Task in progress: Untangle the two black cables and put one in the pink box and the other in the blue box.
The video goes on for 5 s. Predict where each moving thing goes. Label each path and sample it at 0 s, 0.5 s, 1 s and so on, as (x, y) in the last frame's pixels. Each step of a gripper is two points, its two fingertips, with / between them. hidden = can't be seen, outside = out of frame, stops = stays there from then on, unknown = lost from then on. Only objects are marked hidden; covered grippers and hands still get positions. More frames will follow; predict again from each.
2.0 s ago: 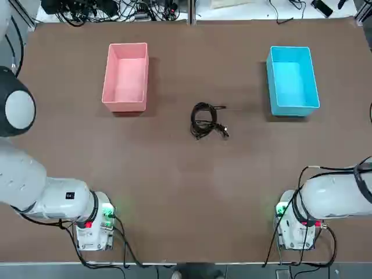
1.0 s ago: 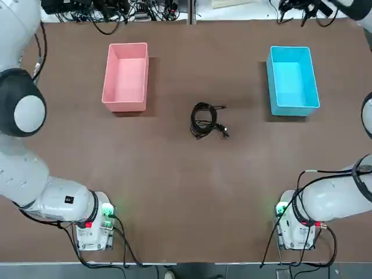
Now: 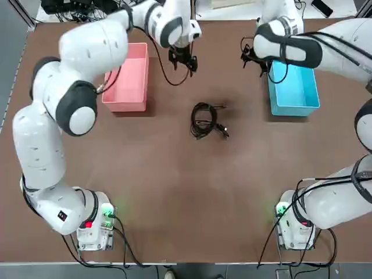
thick coiled black cable: (205, 119) (205, 119) (205, 119) (205, 119) (205, 119) (206, 116) (206, 113) (206, 104) (206, 92) (210, 90) (213, 83)
thin black cable: (213, 127) (213, 127) (213, 127) (213, 127) (213, 126) (214, 122) (216, 117) (214, 109) (214, 96) (219, 92) (223, 82)
left gripper: (176, 69)/(191, 76) (182, 76)/(197, 83) (189, 87)/(204, 95) (198, 101)/(211, 108) (201, 107)/(209, 111) (200, 107)/(206, 110) (199, 108)/(203, 109) (198, 98)/(202, 100) (197, 86)/(201, 88) (200, 86)/(204, 87) (201, 82)/(205, 82)
right gripper: (244, 68)/(260, 77) (238, 72)/(255, 82) (239, 72)/(255, 82) (242, 72)/(258, 82) (246, 70)/(262, 81) (247, 70)/(263, 81) (248, 70)/(263, 81) (248, 70)/(263, 81) (245, 70)/(261, 81) (239, 73)/(254, 85) (235, 77)/(247, 90)

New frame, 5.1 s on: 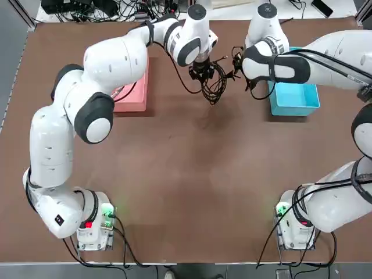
thick coiled black cable: (214, 82) (215, 82) (216, 83) (217, 83) (217, 81) (210, 74) (193, 65) (151, 43) (128, 51) (131, 66) (130, 78)
thin black cable: (223, 80) (224, 80) (225, 81) (225, 81) (225, 79) (240, 69) (274, 47) (301, 53) (297, 62) (291, 72) (284, 78)
left gripper: (201, 81)/(205, 81) (202, 81)/(206, 82) (203, 82)/(207, 83) (204, 83)/(208, 83) (204, 81)/(208, 81) (197, 75)/(201, 75) (182, 66)/(186, 66) (138, 39)/(142, 39) (115, 47)/(119, 47) (117, 60)/(124, 60) (103, 50)/(119, 49)
right gripper: (234, 78)/(246, 91) (231, 78)/(242, 90) (229, 78)/(239, 88) (228, 79)/(234, 86) (230, 78)/(234, 82) (247, 65)/(250, 68) (280, 38)/(283, 40) (305, 39)/(308, 40) (298, 50)/(302, 51) (292, 59)/(296, 60) (288, 59)/(299, 63)

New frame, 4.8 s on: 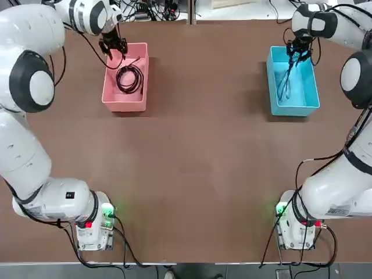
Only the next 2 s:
left gripper: (110, 59)/(125, 59) (92, 36)/(110, 35) (72, 17)/(95, 16) (64, 15)/(87, 12) (56, 12)/(78, 9)
right gripper: (290, 63)/(296, 66) (285, 54)/(302, 60) (300, 31)/(320, 32) (304, 19)/(325, 20) (307, 8)/(330, 8)

